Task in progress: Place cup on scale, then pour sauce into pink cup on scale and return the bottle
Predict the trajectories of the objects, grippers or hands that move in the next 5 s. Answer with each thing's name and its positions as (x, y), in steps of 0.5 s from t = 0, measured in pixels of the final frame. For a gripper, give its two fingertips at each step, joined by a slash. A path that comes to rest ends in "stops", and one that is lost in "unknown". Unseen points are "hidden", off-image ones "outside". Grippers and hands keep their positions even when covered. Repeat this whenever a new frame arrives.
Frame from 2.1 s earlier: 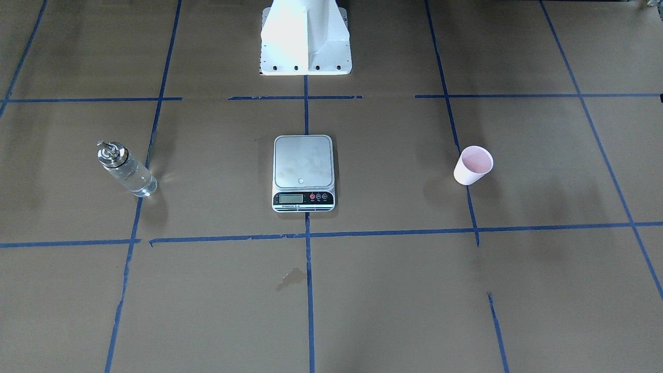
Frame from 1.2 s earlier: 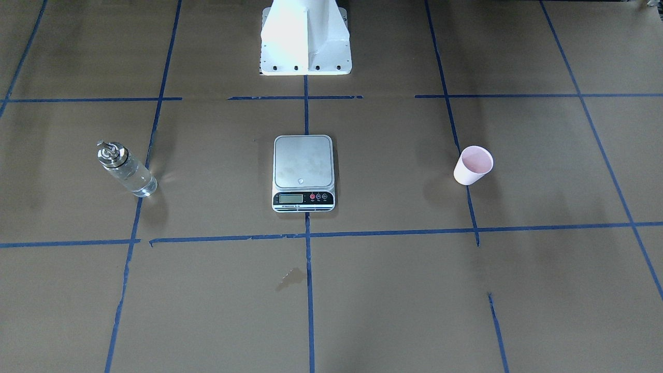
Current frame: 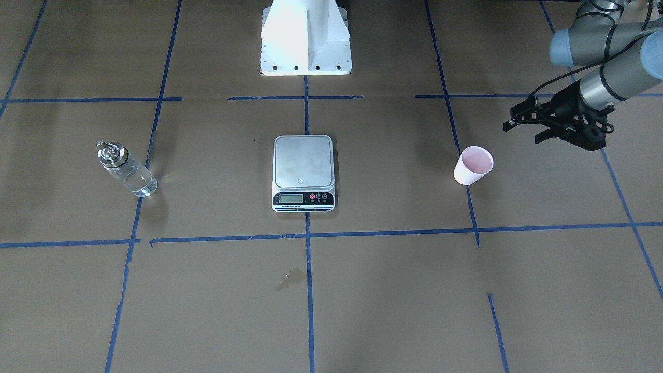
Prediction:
pink cup: (472, 166) (472, 166) (472, 166) (472, 166) (472, 165) (471, 163) (417, 160) (353, 157) (323, 154) (299, 151) (299, 151)
robot's left gripper: (534, 140)/(506, 128) (518, 147)/(489, 139) (508, 158)/(478, 153) (503, 162)/(473, 157) (498, 164)/(470, 160) (486, 165)/(478, 164) (460, 165)/(459, 165) (359, 156)/(358, 156) (320, 151)/(319, 151) (314, 148)/(313, 148) (322, 141)/(299, 140)

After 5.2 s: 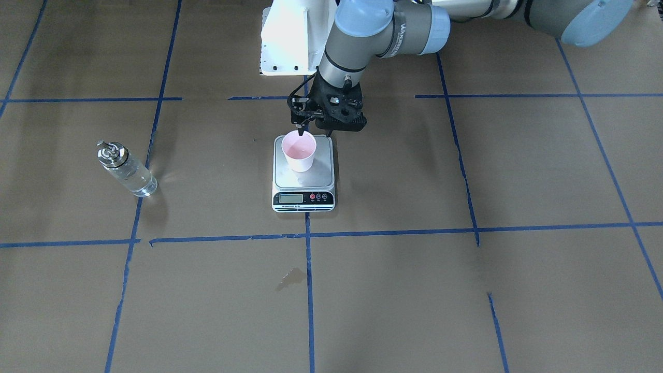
robot's left gripper: (325, 134)/(300, 132) (344, 140)/(318, 137) (383, 163)/(356, 161) (434, 184)/(405, 181) (459, 188)/(429, 184) (486, 190)/(454, 184) (492, 191)/(459, 185) (498, 192)/(465, 186) (505, 191)/(471, 185) stops
robot's right gripper: outside (2, 136)/outside (88, 129)/(49, 140) (148, 125)/(112, 133) (154, 141)/(116, 147) (150, 154)/(109, 158) (146, 163)/(105, 166) (148, 172)/(106, 174) (150, 176)/(108, 178) stops

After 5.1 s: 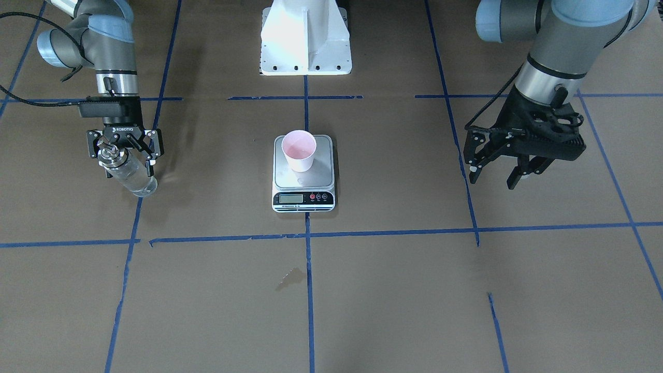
clear glass bottle with metal spout: (127, 170) (133, 168) (148, 164) (176, 155) (204, 146) (217, 140) (220, 135) (219, 133) stops
robot's left gripper: (507, 186)/(473, 180) (508, 183)/(473, 177) (508, 182)/(473, 176) (509, 182)/(474, 176) (521, 183)/(486, 176) (531, 184)/(497, 175) stops
robot's right gripper: (151, 177)/(112, 178) (147, 179)/(118, 180) (167, 175)/(137, 178) (197, 173)/(166, 174) (221, 161)/(192, 157) (231, 146)/(207, 140) (230, 142)/(209, 136) (232, 145)/(214, 138) (224, 143)/(209, 136) stops

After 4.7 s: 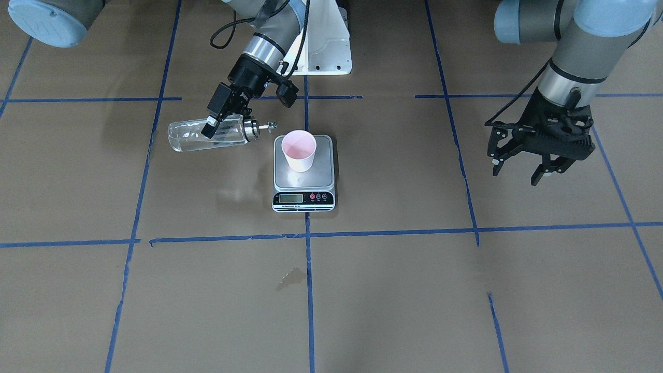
clear glass bottle with metal spout: (214, 133) (215, 131) (215, 129) (215, 128) (215, 129) (216, 134) (209, 135) (194, 135) (179, 134) (164, 143) (150, 159)
robot's right gripper: (219, 142)/(207, 136) (221, 142)/(212, 136) (217, 138)/(211, 133) (215, 137)/(210, 132) (215, 138)/(209, 133) (222, 144)/(211, 138) (220, 142)/(204, 136) (214, 135)/(191, 129) (196, 135)/(166, 131) (177, 153)/(145, 152) (171, 173)/(139, 172)

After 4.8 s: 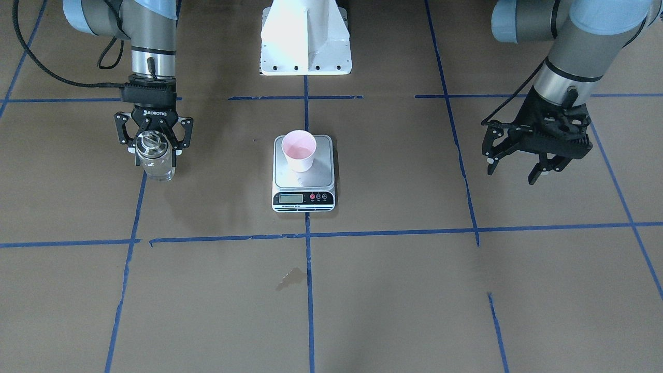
clear glass bottle with metal spout: (155, 154) (141, 168) (138, 169) stops
robot's right gripper: (173, 166)/(141, 165) (160, 180)/(130, 179) (153, 182)/(124, 182) (155, 181)/(125, 181) (157, 181)/(128, 181) (159, 180)/(127, 180) (161, 175)/(120, 175) (159, 162)/(118, 162) (160, 151)/(120, 153) (162, 144)/(122, 146) (156, 132)/(117, 135)

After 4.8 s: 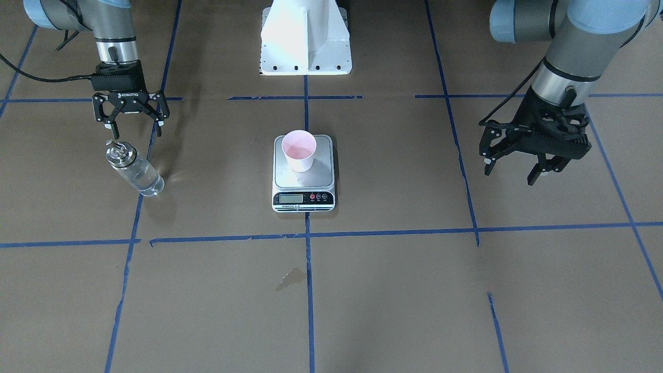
robot's left gripper: (527, 182)/(488, 173) (528, 182)/(488, 173) (527, 181)/(489, 171) (590, 180)/(548, 165) outside/(642, 155) outside/(653, 152) outside/(660, 149) outside outside outside outside
robot's right gripper: (160, 137)/(120, 139) (142, 130)/(103, 133) (87, 132)/(46, 137) outside outside outside outside outside outside outside outside

